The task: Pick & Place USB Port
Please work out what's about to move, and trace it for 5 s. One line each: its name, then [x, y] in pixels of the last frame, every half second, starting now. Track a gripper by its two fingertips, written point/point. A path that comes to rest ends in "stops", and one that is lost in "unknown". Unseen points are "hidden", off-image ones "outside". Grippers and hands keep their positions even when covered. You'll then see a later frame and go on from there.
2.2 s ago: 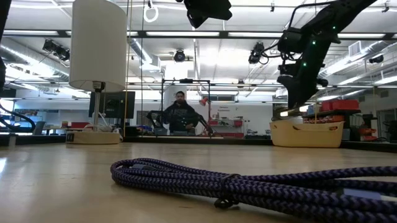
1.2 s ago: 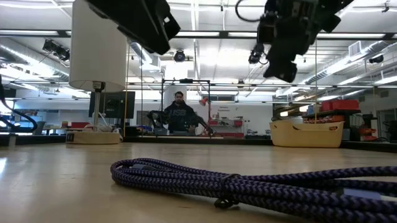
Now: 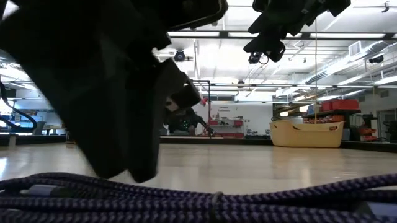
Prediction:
purple braided USB cable: [208, 206] [206, 209] [229, 186] hidden hidden [189, 9] [202, 11] [220, 11] [238, 33] [265, 59] [290, 79]
robot's left gripper: [135, 183]/[103, 178] [96, 219]/[48, 222] outside [171, 112]/[171, 112] [165, 14]/[165, 14] [175, 16]/[175, 16] [200, 16]/[200, 15] [222, 10]/[222, 10] [225, 22]/[227, 18] stops
robot's right gripper: [251, 33]/[247, 50] [250, 36]/[246, 52] [251, 39]/[248, 54] [259, 53]/[255, 68] [259, 59]/[255, 73] [233, 12]/[229, 30] outside/[221, 3] outside [222, 5]/[222, 7] [256, 55]/[257, 55] [278, 75]/[279, 74]

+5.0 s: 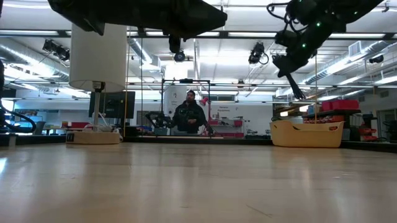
purple braided USB cable: [290, 79] [300, 99] [303, 110] [303, 120] hidden hidden hidden hidden hidden hidden hidden
robot's left gripper: [226, 20]/[228, 16] [226, 23]/[227, 19] [225, 26]/[227, 23] [225, 28]/[227, 24] [220, 34]/[222, 32] [158, 22]/[158, 20] [119, 44]/[119, 43] [100, 48]/[100, 46] [98, 50]/[96, 49] [99, 35]/[97, 33] [105, 46]/[103, 44]
robot's right gripper: [278, 75]/[279, 74] [285, 94]/[286, 93] [289, 108]/[290, 107] [293, 111]/[298, 102] [267, 95]/[274, 92] [267, 16]/[261, 29] [308, 25]/[294, 39] [318, 31]/[306, 43] [330, 28]/[319, 39] [362, 2]/[336, 19] [330, 37]/[317, 48]

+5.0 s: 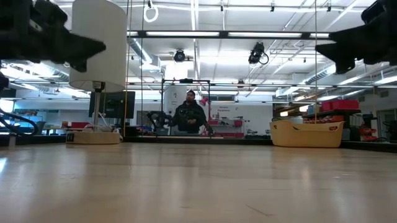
robot's left gripper: [105, 46]/[103, 44] [108, 61]/[107, 59] stops
robot's right gripper: [330, 37]/[317, 48] [313, 53]/[309, 61] [306, 58]/[303, 65] [313, 60]/[304, 68] [312, 67]/[303, 75] stops

